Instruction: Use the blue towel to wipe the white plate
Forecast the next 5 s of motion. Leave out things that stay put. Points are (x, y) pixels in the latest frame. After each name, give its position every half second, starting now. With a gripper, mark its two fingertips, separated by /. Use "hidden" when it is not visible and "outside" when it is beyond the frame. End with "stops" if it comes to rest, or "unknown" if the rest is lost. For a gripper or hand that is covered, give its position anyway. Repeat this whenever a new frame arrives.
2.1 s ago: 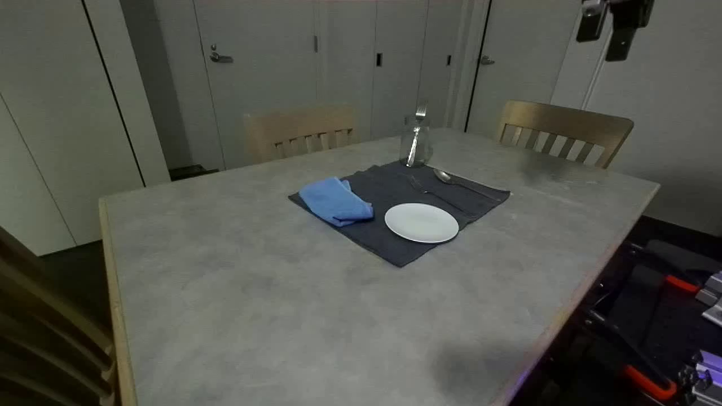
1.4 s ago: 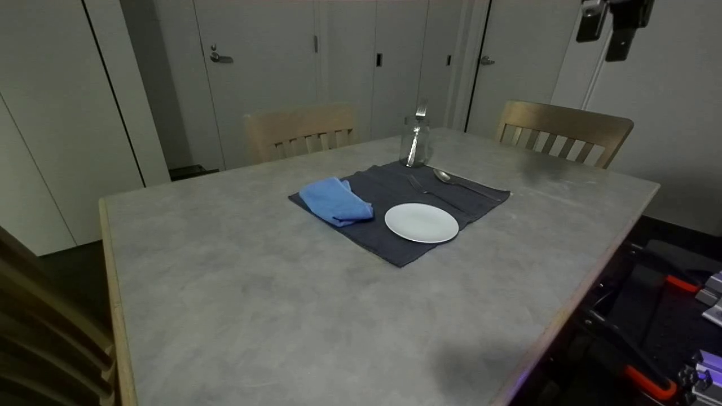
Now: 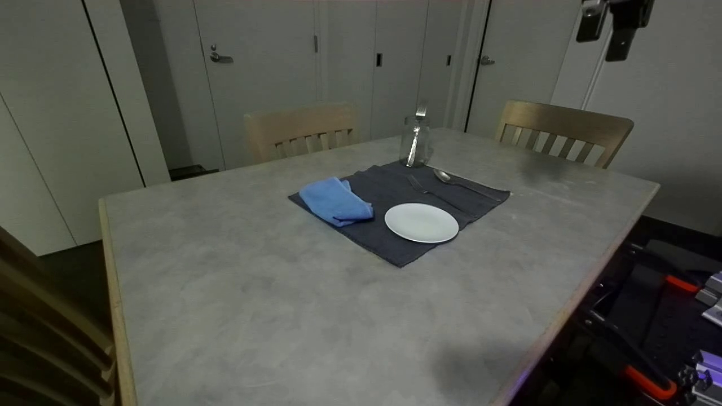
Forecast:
gripper: (612, 59)/(588, 41) (612, 59)/(588, 41) (610, 57)/(587, 40) (599, 52)/(575, 36) (568, 60)/(544, 49) (516, 68)/(498, 60) (475, 85)/(470, 76) (473, 86)/(467, 77) (436, 93)/(427, 90) (393, 110)/(385, 110) (388, 116)/(381, 113)

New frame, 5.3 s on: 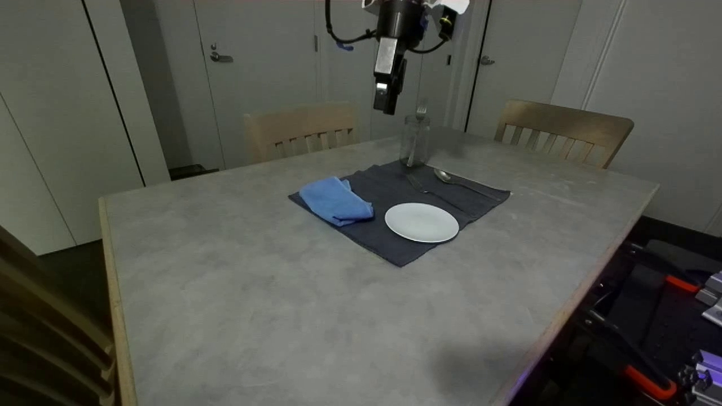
blue towel: (335, 201) (335, 201) (335, 201) (335, 201) (335, 201) (336, 203) (336, 203) (335, 204) (337, 204) (340, 197) (352, 191)
gripper: (388, 114)/(381, 111) (372, 133)/(365, 132) (356, 155)/(348, 157) (353, 180)/(344, 183) (351, 183)/(342, 186) (351, 209)/(339, 215) (348, 208)/(334, 214) (343, 209)/(337, 213) (344, 211)/(343, 211) (349, 197)/(348, 198) (366, 187)/(366, 187)

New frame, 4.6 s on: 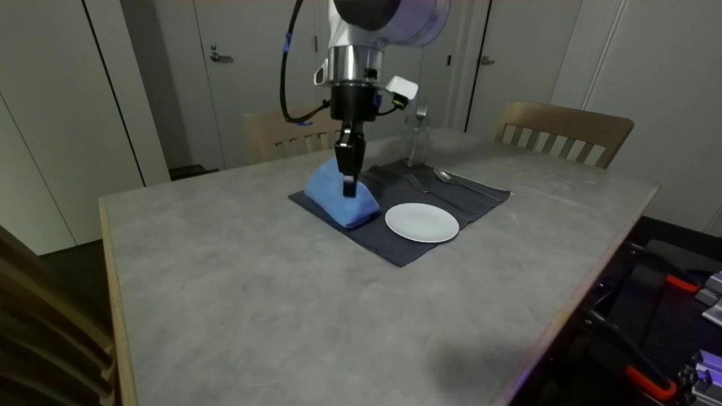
blue towel: (341, 195) (357, 191) (407, 192) (437, 182) (452, 181) (435, 197) (415, 210) (413, 210) (416, 210) (412, 212) (416, 216)
gripper: (350, 194)/(350, 194) (373, 186)/(373, 186) (402, 165)/(402, 166) (430, 141)/(430, 141) (458, 136)/(458, 136) (435, 173)/(435, 173) (409, 198)/(409, 199) (412, 205)/(411, 205) (419, 203)/(418, 203) (405, 212)/(405, 212) (413, 220)/(412, 221)

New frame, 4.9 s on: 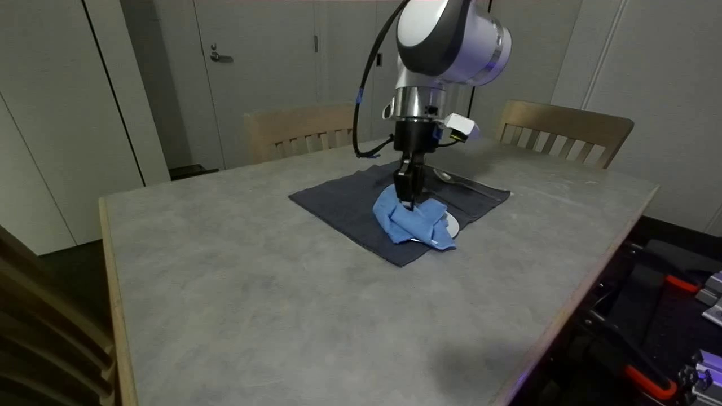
blue towel: (413, 217) (425, 214) (416, 206) (406, 205) (420, 214) (431, 215) (427, 210) (420, 216) (428, 223) (433, 217) (419, 209)
gripper: (406, 219)/(406, 220) (425, 219)/(425, 219) (413, 206)/(413, 206) (391, 203)/(391, 204) (406, 213)/(406, 213) (432, 219)/(431, 219) (416, 211)/(416, 211) (399, 213)/(398, 213) (422, 225)/(421, 225) (427, 219)/(427, 219) (409, 210)/(408, 210)

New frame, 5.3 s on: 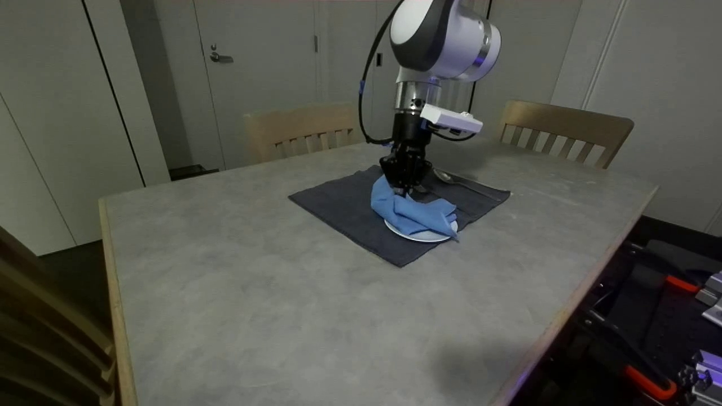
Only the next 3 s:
blue towel: (412, 209) (382, 199) (343, 182) (319, 185) (326, 196) stops
gripper: (402, 206)/(401, 206) (368, 172)/(368, 173) (328, 146)/(327, 146) (313, 158)/(312, 158) (345, 188)/(344, 188) (355, 206)/(350, 206) (362, 189)/(347, 191)

